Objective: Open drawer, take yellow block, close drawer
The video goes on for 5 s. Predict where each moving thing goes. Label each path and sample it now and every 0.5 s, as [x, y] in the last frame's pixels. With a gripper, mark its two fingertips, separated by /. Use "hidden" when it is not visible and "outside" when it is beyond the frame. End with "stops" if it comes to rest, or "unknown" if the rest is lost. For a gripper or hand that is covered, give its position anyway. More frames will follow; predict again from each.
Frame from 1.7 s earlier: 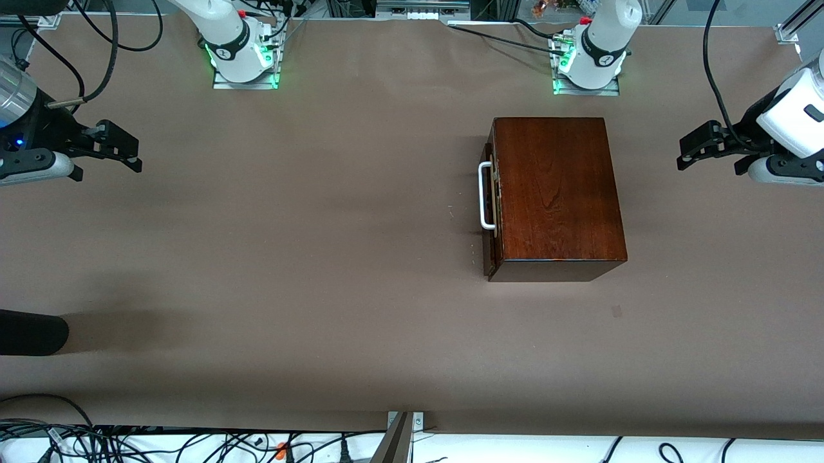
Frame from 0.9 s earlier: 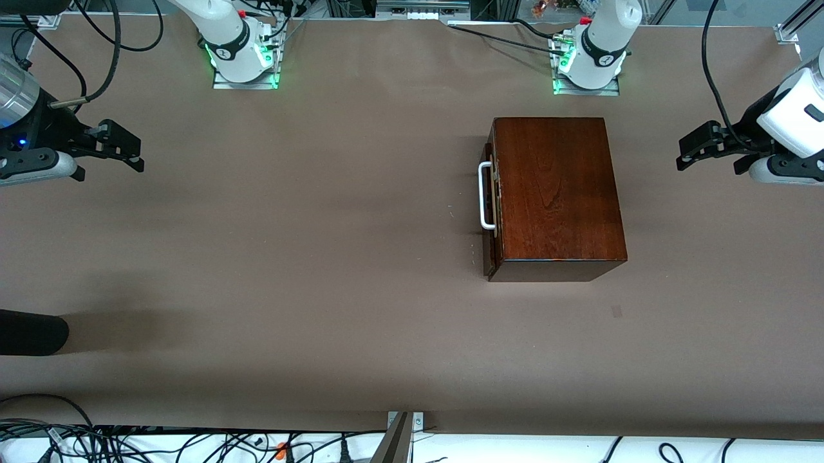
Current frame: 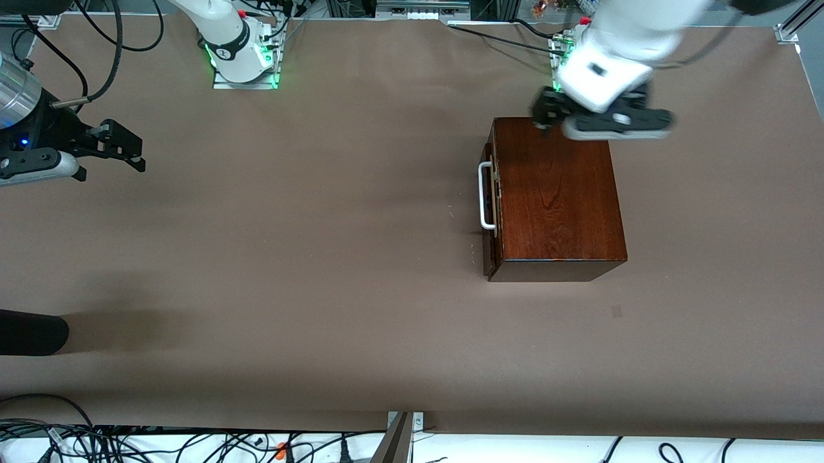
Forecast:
wooden drawer with white handle: [542, 198] [542, 198] [542, 198] [542, 198] [542, 198] [542, 198] [539, 198] [530, 198] [516, 198] [501, 198] [485, 198]
yellow block: hidden hidden hidden hidden hidden hidden hidden [498, 186] [488, 186] [472, 186] [456, 187]
robot's left gripper: [541, 132]/[594, 132] [450, 118]/[497, 113] [430, 152]/[471, 149] [434, 176]/[472, 174] [445, 185]/[480, 184] [451, 194]/[485, 193] [448, 196]/[482, 194] [436, 196]/[470, 194] [423, 197]/[458, 194] [406, 196]/[441, 194] [389, 195]/[423, 193]

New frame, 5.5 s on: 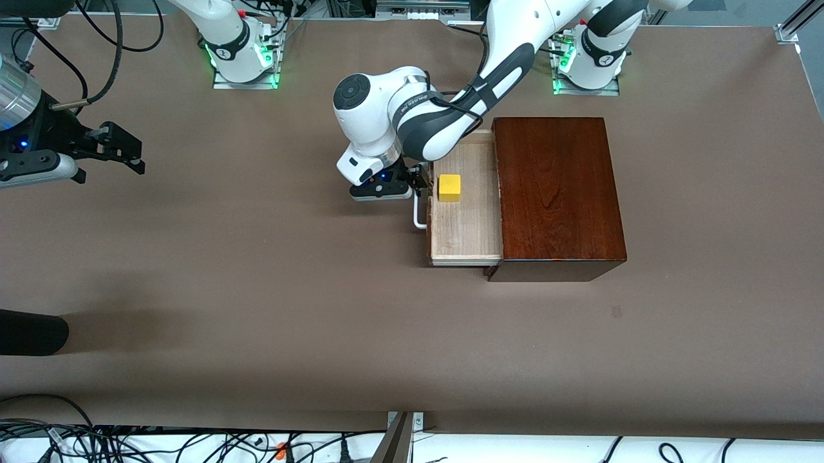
robot's left gripper: [382, 194]/[417, 192] [377, 196]/[412, 194] [418, 192]/[464, 188] [549, 202]/[598, 197] [660, 189]/[711, 189] [673, 177]/[725, 179] stops
robot's right gripper: [86, 178]/[140, 170] [85, 178]/[139, 170] [84, 179]/[138, 171] [104, 191]/[155, 184] [199, 199]/[241, 176] [335, 198]/[356, 160] [425, 194]/[431, 157] [448, 201]/[450, 167] [447, 204]/[446, 170] [444, 202]/[444, 178] [443, 200]/[443, 181]

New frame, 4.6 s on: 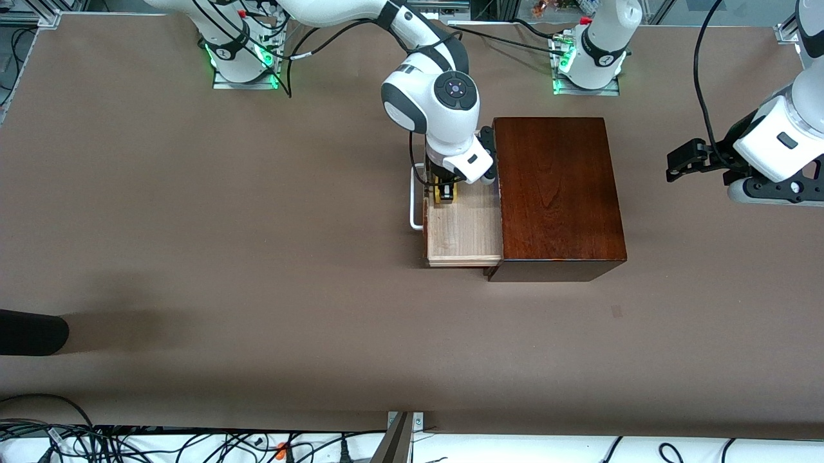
yellow block: [445, 190] [438, 188] [375, 189] [285, 211] [196, 233] [194, 233] [214, 238] [219, 242] stops
robot's left gripper: [670, 176]/[723, 179] [670, 177]/[723, 179] [669, 179]/[722, 182] [594, 162]/[645, 175] [464, 145]/[499, 176] [422, 129]/[430, 169] [422, 157]/[416, 194] [413, 164]/[406, 199] [414, 169]/[405, 202] [421, 175]/[415, 209] [429, 173]/[425, 208]
robot's right gripper: [444, 201]/[443, 181] [441, 194]/[441, 174] [364, 203]/[373, 178] [231, 237]/[252, 213] [165, 245]/[189, 227] [179, 231]/[201, 220] [200, 240]/[219, 234] [209, 243]/[229, 240] [190, 247]/[224, 242] [116, 199]/[162, 191] [87, 171]/[137, 163]

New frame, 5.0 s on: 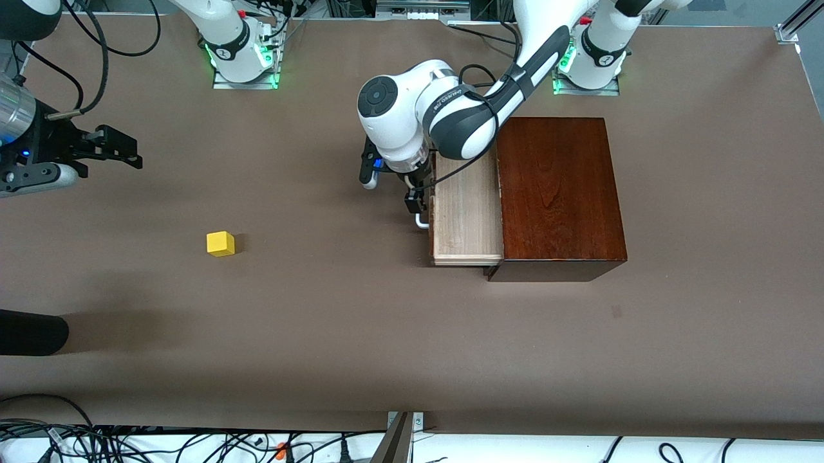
wooden drawer with white handle: [479, 198] [503, 198] [523, 198] [537, 198] stops
robot's left gripper: [428, 174]/[423, 208] [455, 173]/[452, 208] [474, 174]/[474, 210] [490, 176]/[494, 211] [483, 172]/[490, 206] [431, 158]/[453, 181] [461, 155]/[507, 168] [558, 168]/[614, 166] [663, 183]/[715, 181] [671, 180]/[722, 183] [672, 180]/[724, 182]
robot's right gripper: [88, 172]/[138, 164] [87, 171]/[137, 163] [67, 170]/[120, 163] [67, 170]/[120, 164] [67, 170]/[121, 164] [67, 170]/[121, 164] [67, 170]/[121, 164] [68, 170]/[122, 164] stops

